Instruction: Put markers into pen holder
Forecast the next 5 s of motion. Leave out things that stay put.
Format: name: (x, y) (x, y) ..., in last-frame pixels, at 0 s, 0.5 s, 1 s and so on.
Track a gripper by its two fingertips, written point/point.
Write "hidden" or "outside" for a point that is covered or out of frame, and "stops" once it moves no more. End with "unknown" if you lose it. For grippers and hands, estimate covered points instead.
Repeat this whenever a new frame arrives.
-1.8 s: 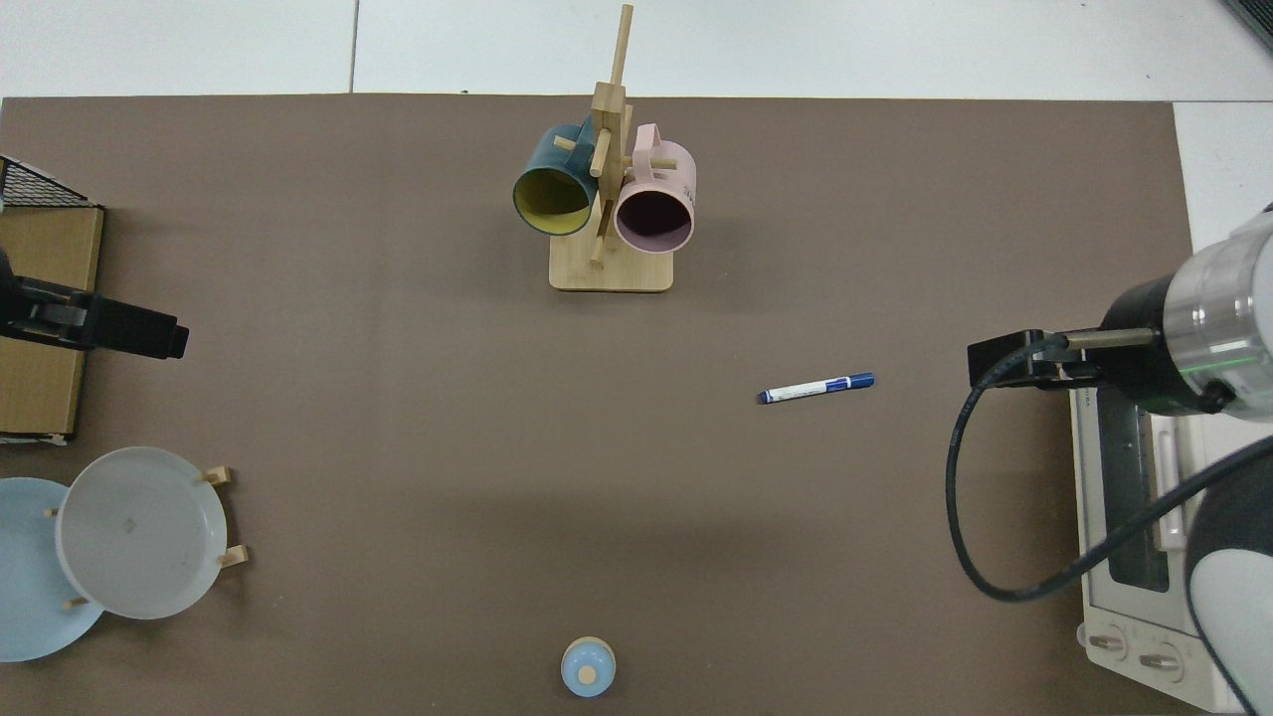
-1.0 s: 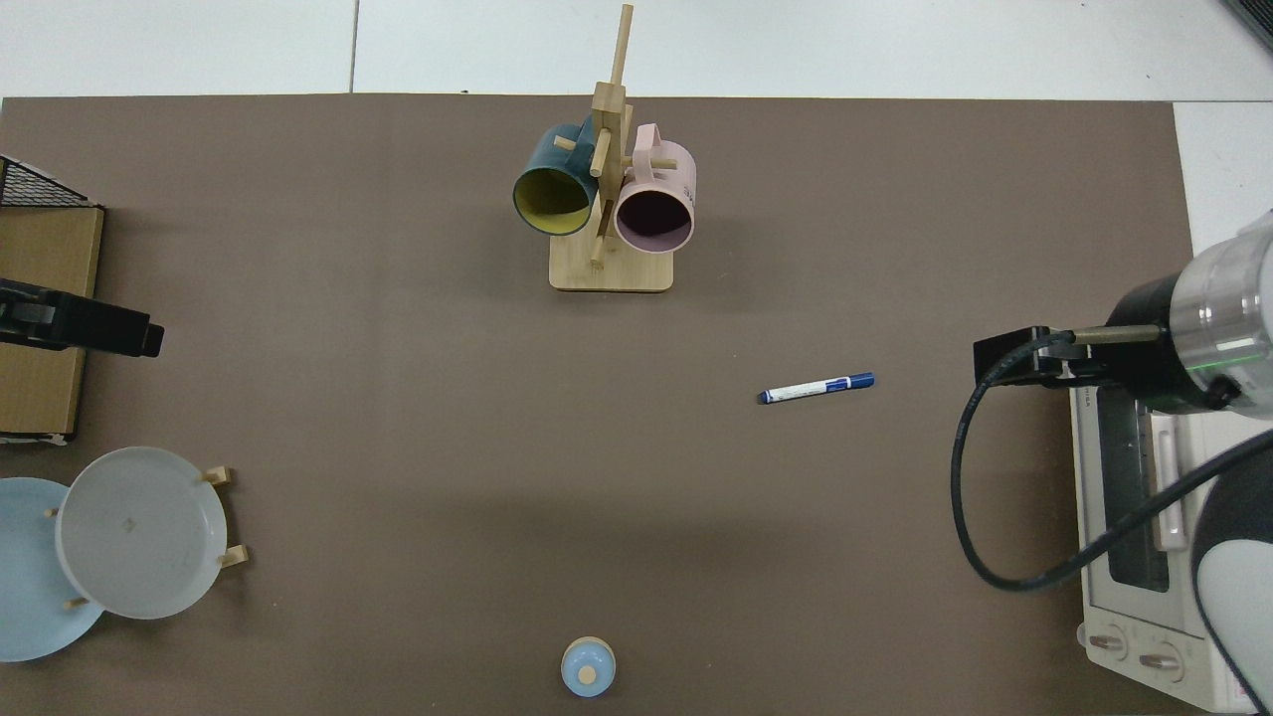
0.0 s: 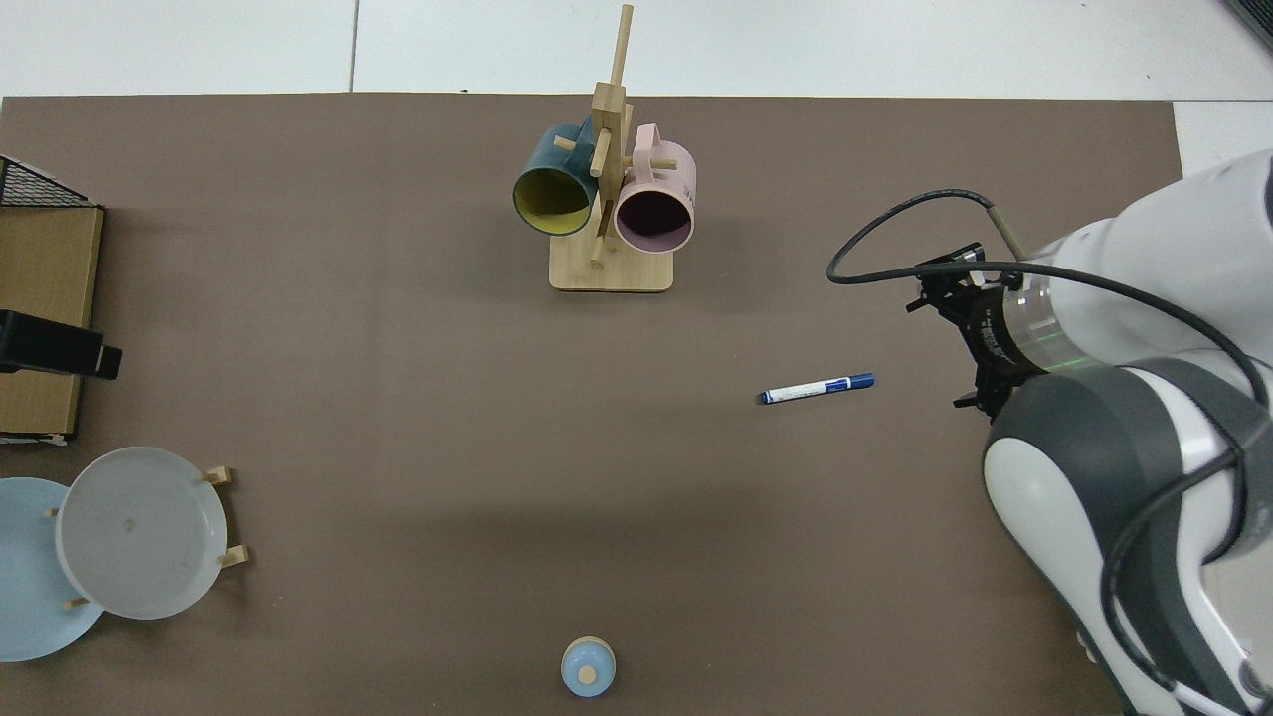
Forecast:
blue and white marker: (818, 388) (818, 388) (818, 388) (818, 388) (818, 388) (818, 388) (816, 386) (811, 381) (812, 367) (837, 356) (838, 384)
robot's left gripper: (111, 364)/outside (109, 378)/outside (119, 413)/(4, 402) (118, 421)/(3, 410) (120, 423)/(5, 411) stops
robot's right gripper: (958, 397)/(915, 311) (910, 393)/(882, 310) (870, 385)/(852, 310) (845, 404)/(830, 334) (838, 415)/(824, 349) (834, 409)/(823, 358) (830, 402)/(823, 365) (827, 389)/(825, 378) (826, 368)/(824, 356) (855, 347)/(851, 333) (870, 384)/(864, 367)

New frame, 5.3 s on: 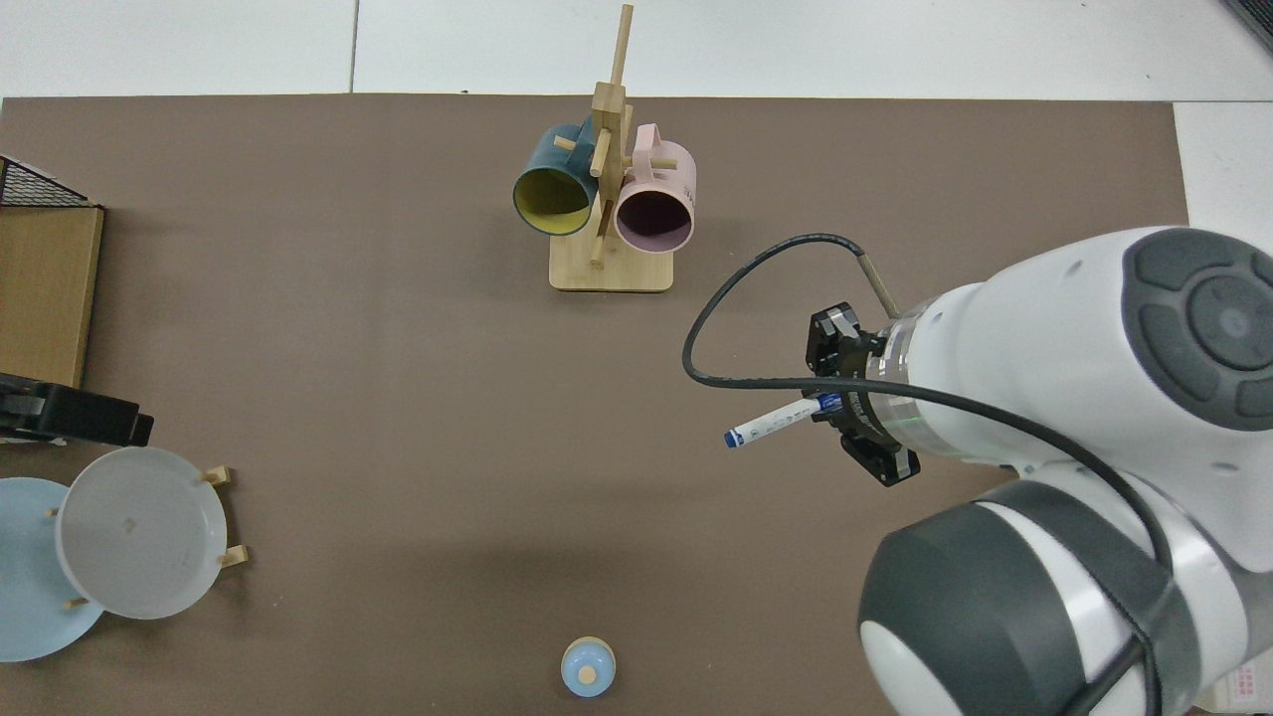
blue and white marker: (794, 414) (727, 436) (680, 446) (640, 459) (636, 459) (637, 458) (640, 449) (640, 444) (631, 426) (575, 367) (410, 295)
robot's left gripper: (142, 431)/(28, 415) (264, 423)/(160, 377) (426, 419)/(351, 329) (573, 456)/(524, 354) (637, 474)/(600, 382) (639, 474)/(613, 399) (640, 461)/(626, 420) (638, 454)/(632, 432) (624, 440)/(617, 418) (558, 395)/(550, 376) (382, 320)/(371, 303)
robot's right gripper: (822, 411)/(815, 395) (751, 445)/(745, 427) (718, 448)/(714, 429) (674, 463)/(671, 444) (670, 467)/(667, 447) (671, 465)/(668, 446) (677, 451)/(674, 432) (676, 445)/(673, 426) (688, 456)/(681, 410) (826, 447)/(778, 351) (942, 422)/(852, 363)

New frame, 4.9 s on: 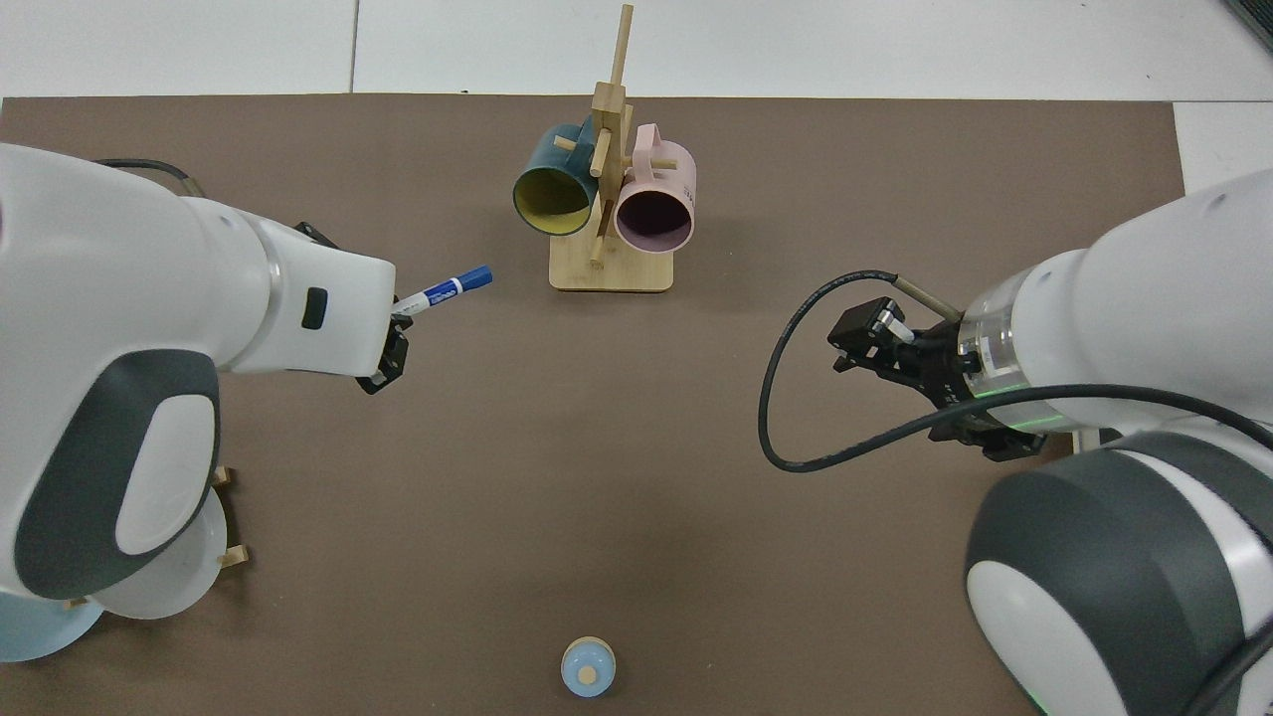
blue and white marker: (426, 298) (274, 268) (112, 248) (0, 245) hidden hidden hidden hidden hidden hidden hidden
robot's left gripper: (401, 325)/(390, 308) (248, 295)/(236, 279) (43, 273)/(30, 253) outside outside outside outside outside outside outside outside
robot's right gripper: (933, 427)/(847, 364) (1016, 395)/(907, 368) (1078, 395)/(961, 386) (1101, 391)/(984, 379) (1109, 380)/(993, 369) stops

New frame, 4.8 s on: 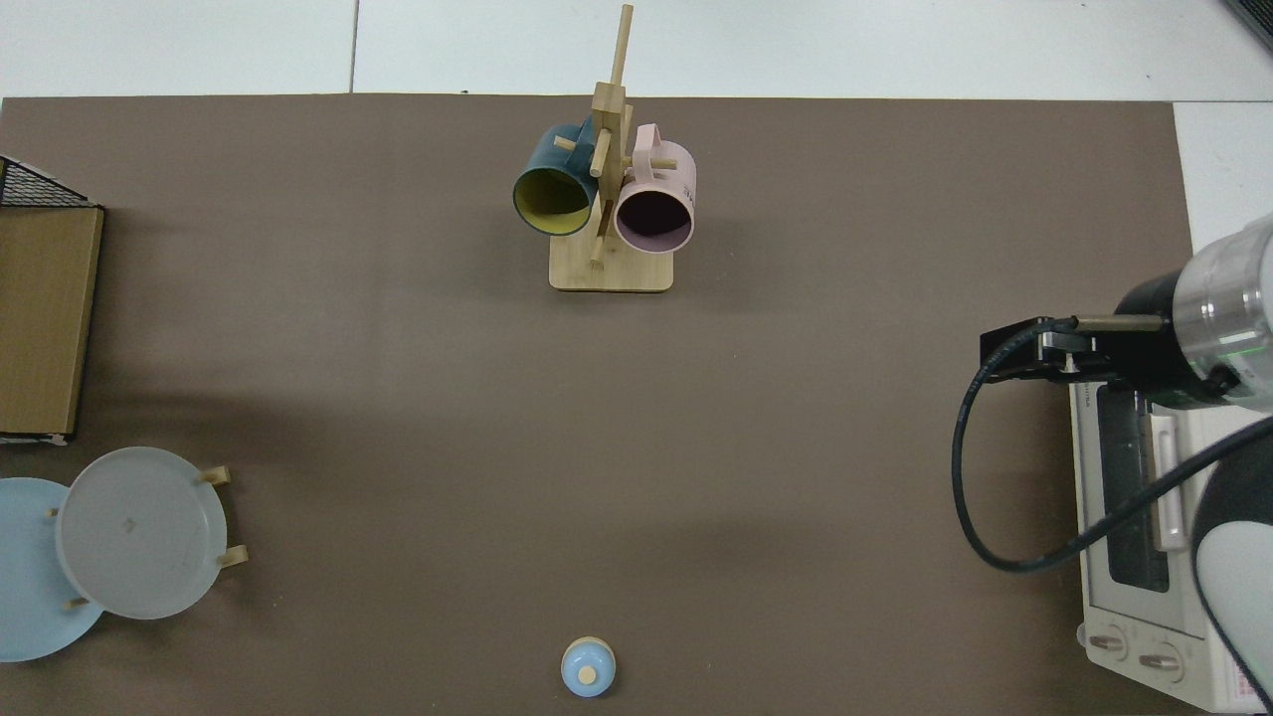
robot's left gripper: outside outside outside outside outside outside outside outside outside (93, 405)/outside (133, 400)/(18, 382)

